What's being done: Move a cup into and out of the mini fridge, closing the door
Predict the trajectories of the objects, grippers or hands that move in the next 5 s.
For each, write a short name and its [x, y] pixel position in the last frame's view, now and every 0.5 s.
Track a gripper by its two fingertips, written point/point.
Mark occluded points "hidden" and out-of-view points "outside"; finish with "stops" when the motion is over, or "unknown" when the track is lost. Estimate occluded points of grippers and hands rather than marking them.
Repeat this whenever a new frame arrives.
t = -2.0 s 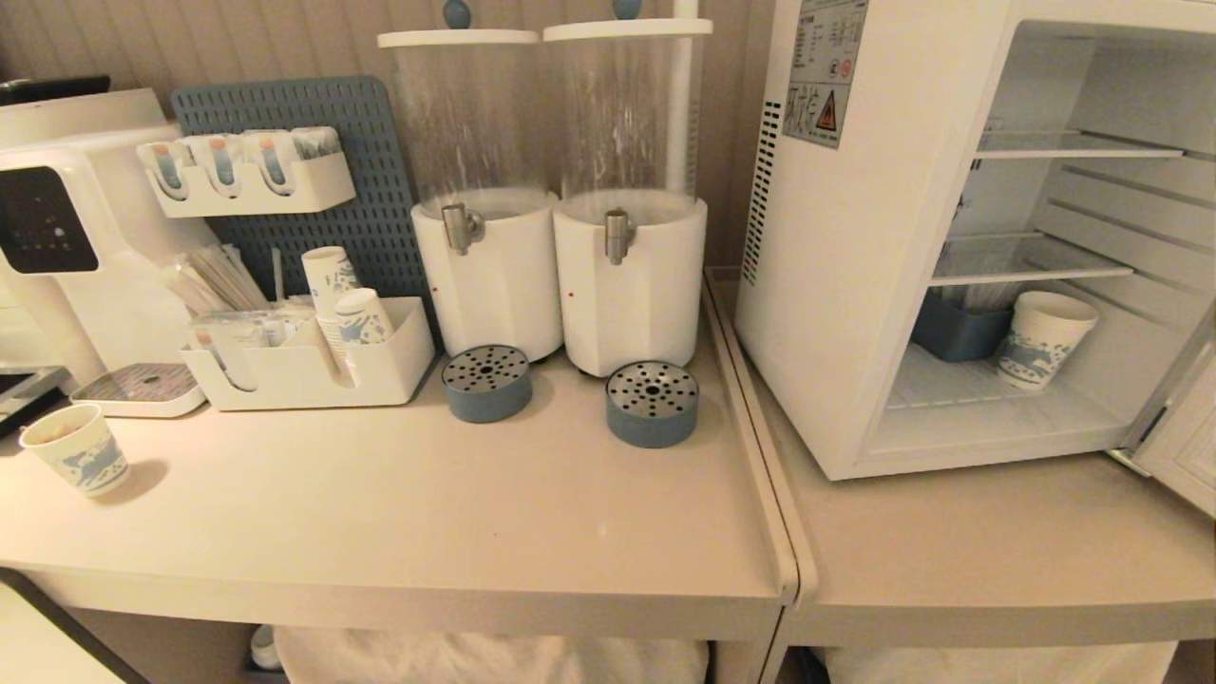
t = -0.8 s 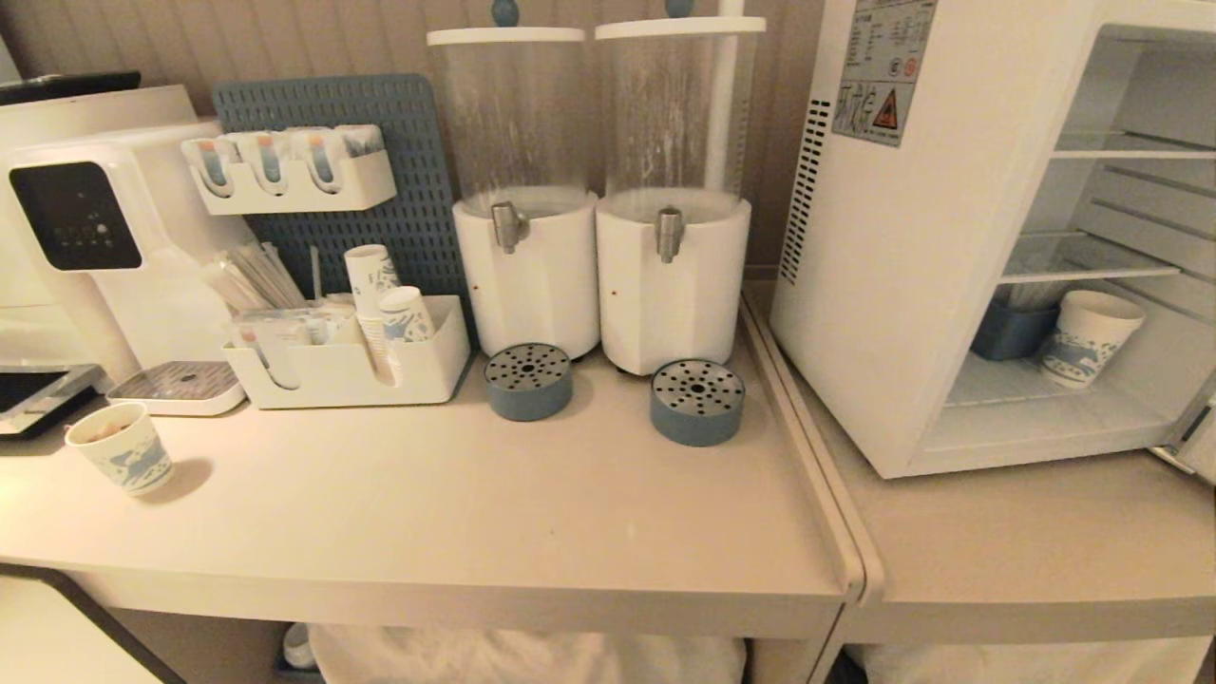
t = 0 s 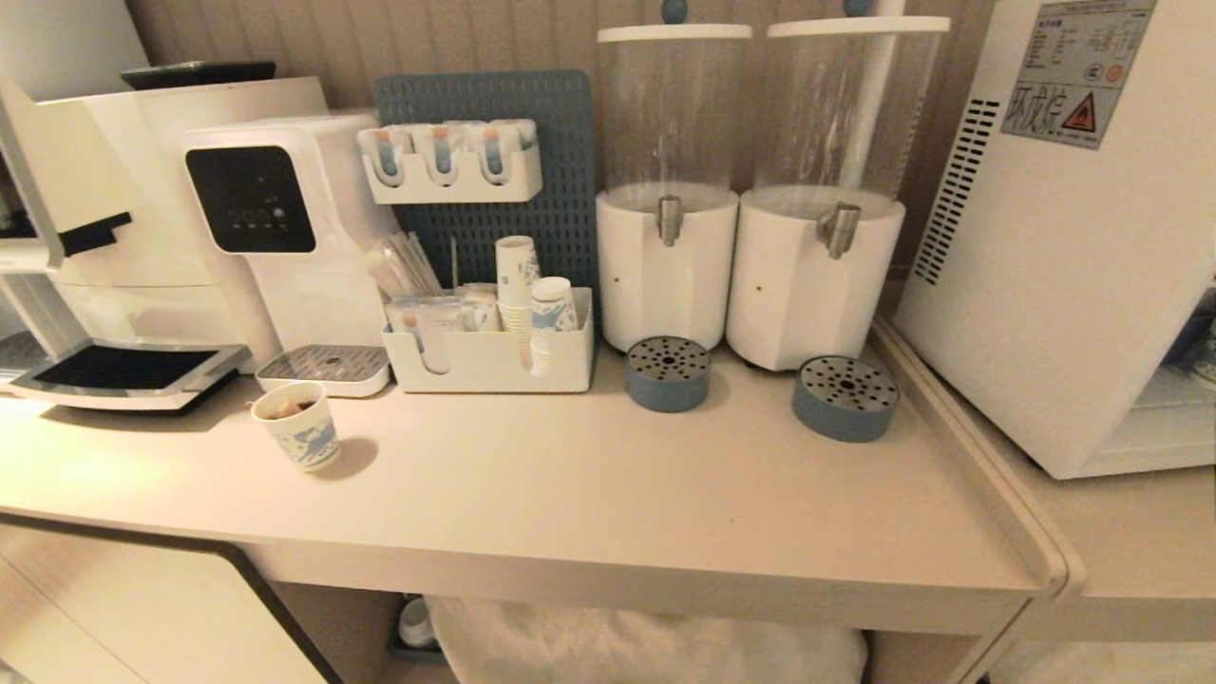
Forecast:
white ceramic cup: hidden hidden hidden hidden hidden hidden hidden [956, 404] [907, 408] [874, 417] [865, 415]
robot's right gripper: outside outside outside outside outside [1081, 509]/[1098, 486] [1008, 484]/[1017, 449] [915, 459]/[933, 427] [853, 462]/[872, 435] [839, 468]/[859, 444] [840, 459]/[866, 441]

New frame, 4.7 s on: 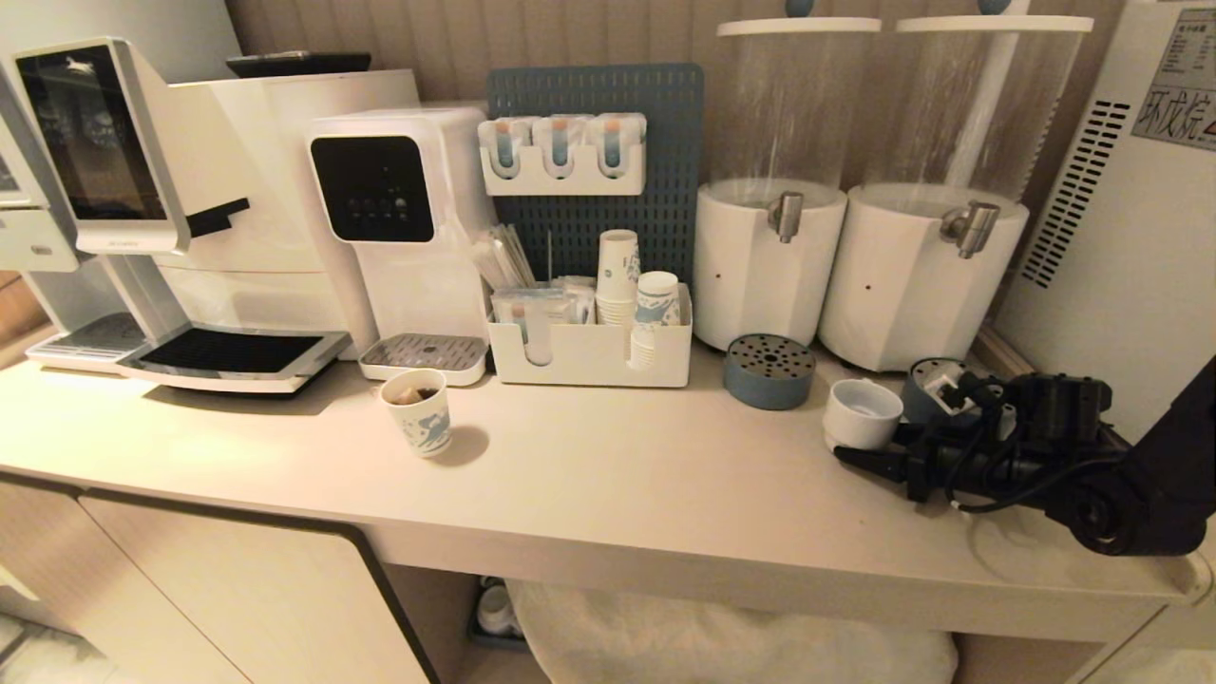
robot's right gripper: [837, 467]/[858, 445] [842, 460]/[869, 443] [842, 472]/[869, 453] [842, 478]/[873, 457] [853, 500]/[888, 473] [861, 507]/[899, 477] [888, 507]/[929, 480] [934, 532]/[980, 493] [1057, 534]/[1090, 504] outside outside

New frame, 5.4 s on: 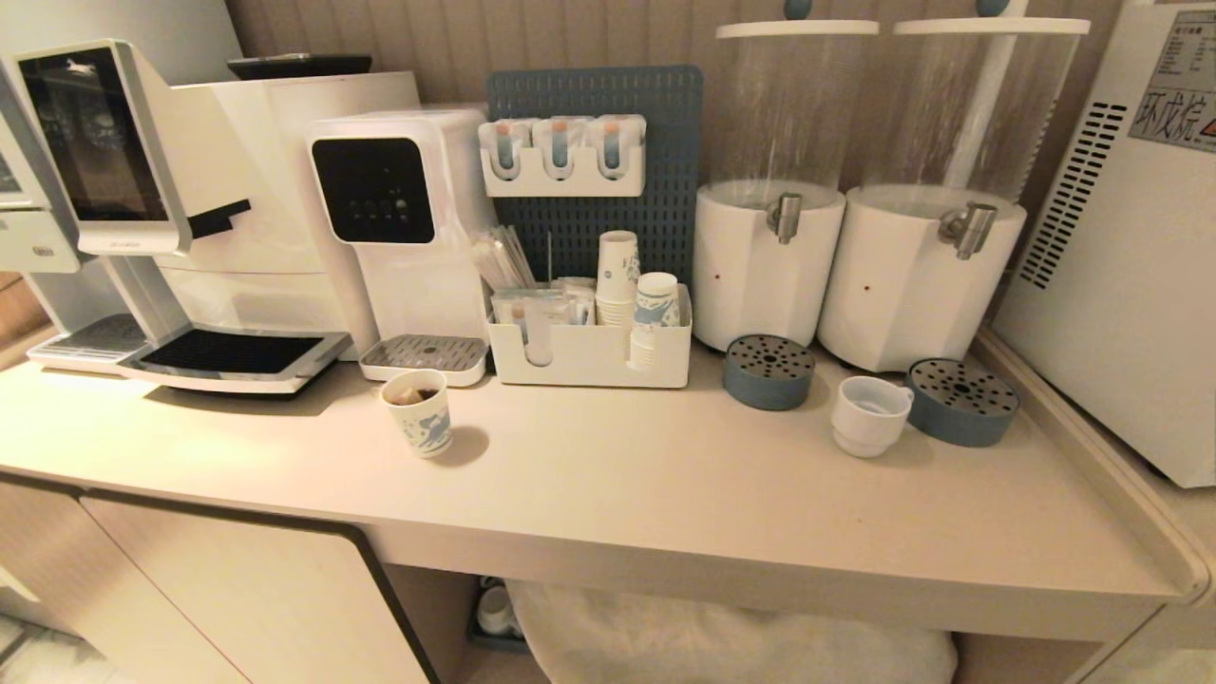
white ceramic cup: [870, 416] [870, 416] [856, 394] [840, 371] [825, 348] [766, 351] [684, 354] [600, 358] [513, 364] [428, 370] [340, 377]
mini fridge glass door: hidden hidden hidden hidden hidden hidden hidden [1176, 343] [1144, 302] [1101, 290] [1052, 302]

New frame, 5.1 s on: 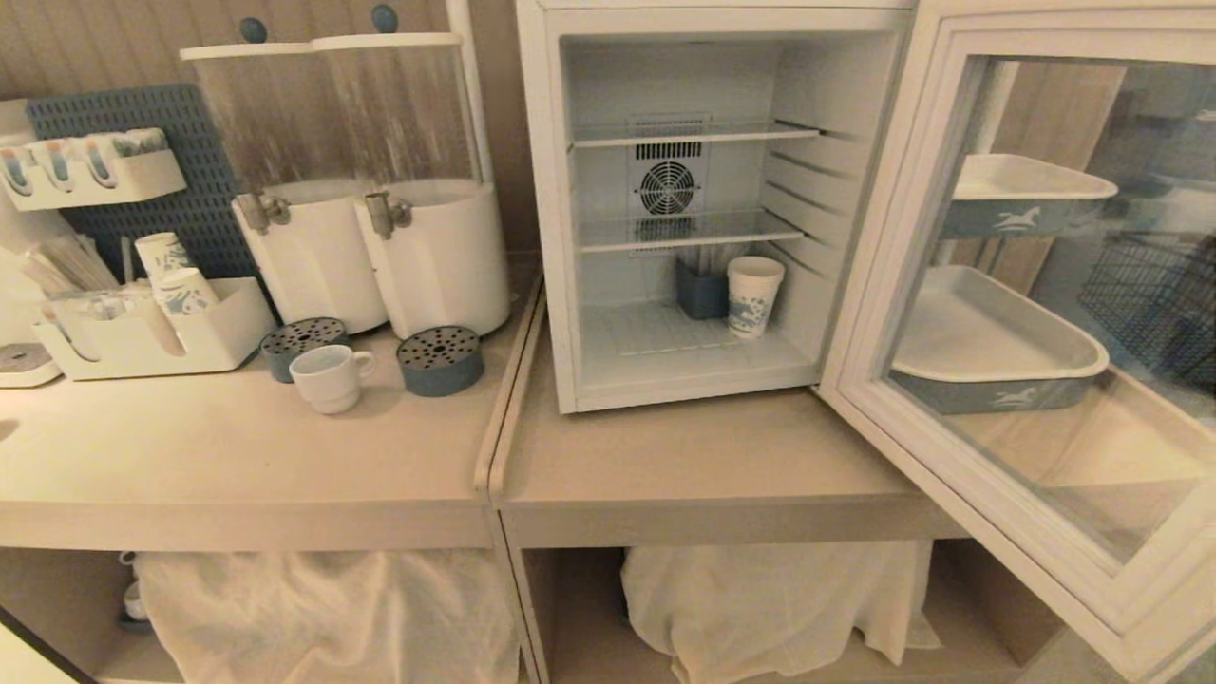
white ceramic cup: [329, 378] [236, 387] [201, 392] [188, 393] stops
mini fridge glass door: [1045, 304] [992, 304] [960, 304] [948, 304] [948, 304] [948, 304] [948, 304] [930, 309] [880, 313] [774, 289] [651, 255]
robot's right gripper: outside outside outside outside outside outside [1213, 332]/[1211, 332] [1087, 332]/[1084, 332] [889, 333]/[889, 333] [759, 294]/[760, 294] [651, 306]/[653, 306]

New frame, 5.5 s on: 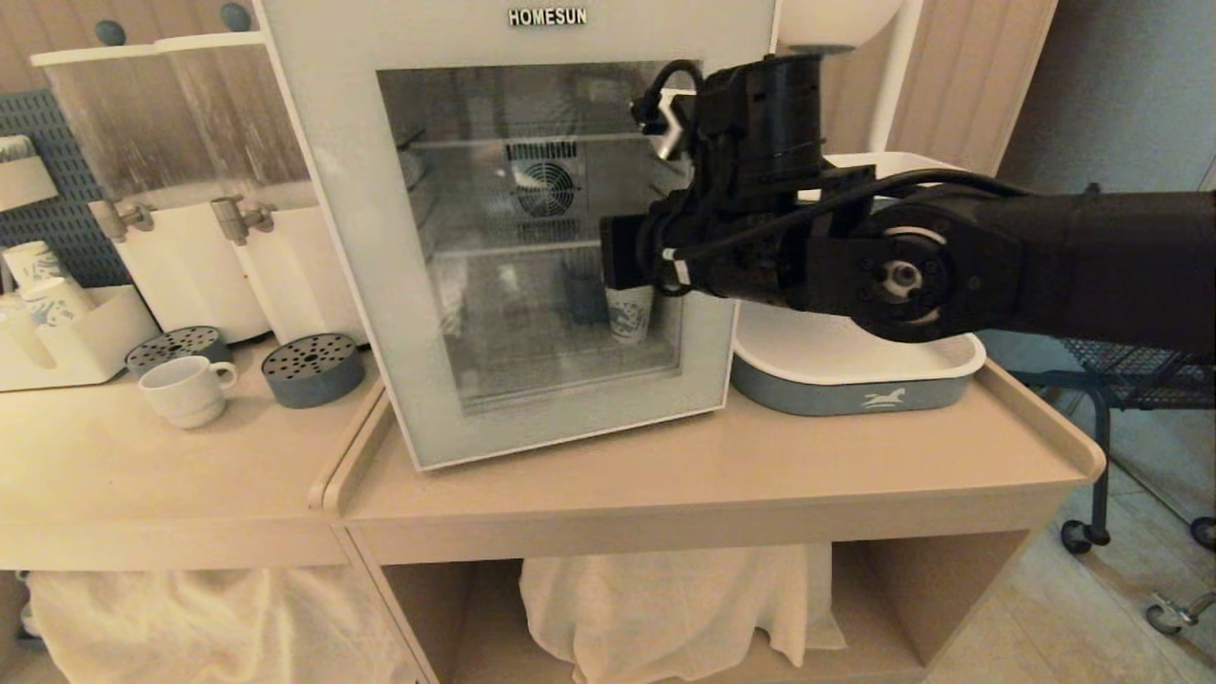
white ceramic cup: [188, 393] [195, 389] [194, 388] [192, 388] [192, 388] [198, 387] [206, 386] [214, 386] [308, 375] [400, 367] [488, 359]
mini fridge glass door: [536, 224] [543, 221] [543, 218] [541, 217] [541, 217] [550, 217] [562, 218] [573, 218] [697, 214] [821, 210] [942, 207]
robot's right gripper: [617, 260]/[619, 260] [660, 265]/[662, 265] [715, 296]/[717, 296] [922, 307]/[925, 307] outside outside outside stops

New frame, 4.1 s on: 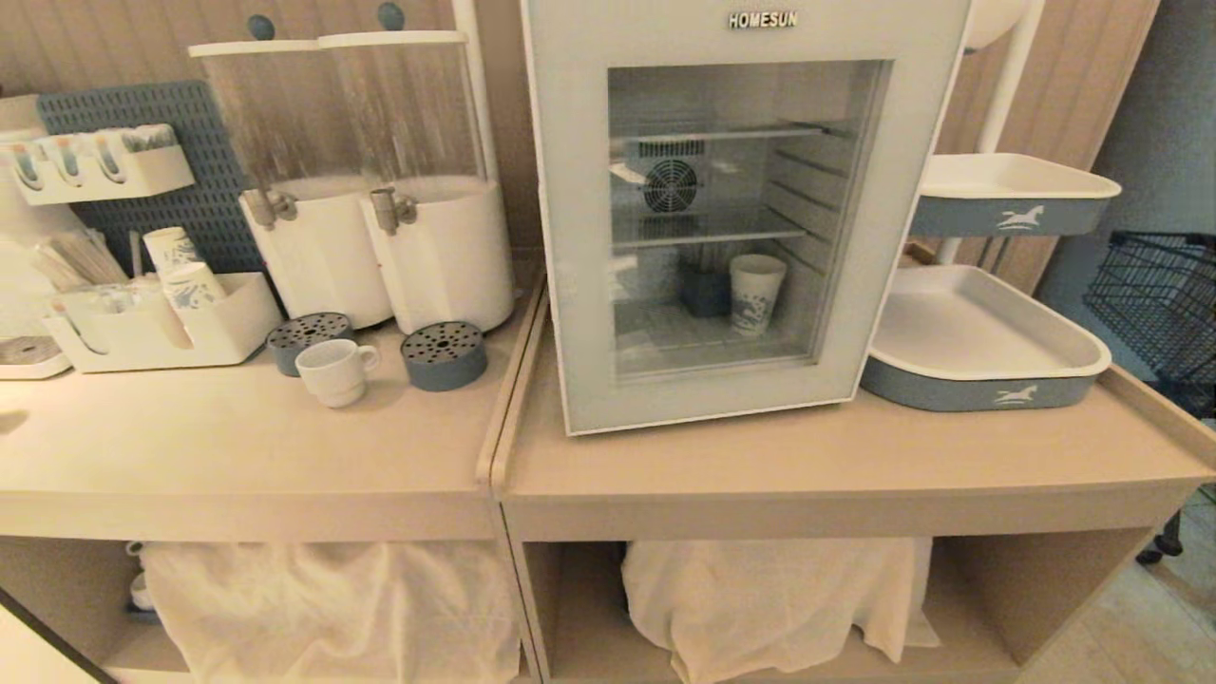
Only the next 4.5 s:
white ceramic cup: [334, 372] [423, 365] [511, 357] [596, 352] [679, 349] [763, 347] [841, 346] [904, 348] stops
mini fridge glass door: [732, 213] [853, 210] [970, 208] [1055, 213] [1104, 234] [1145, 284] [1180, 347] [1203, 405] stops

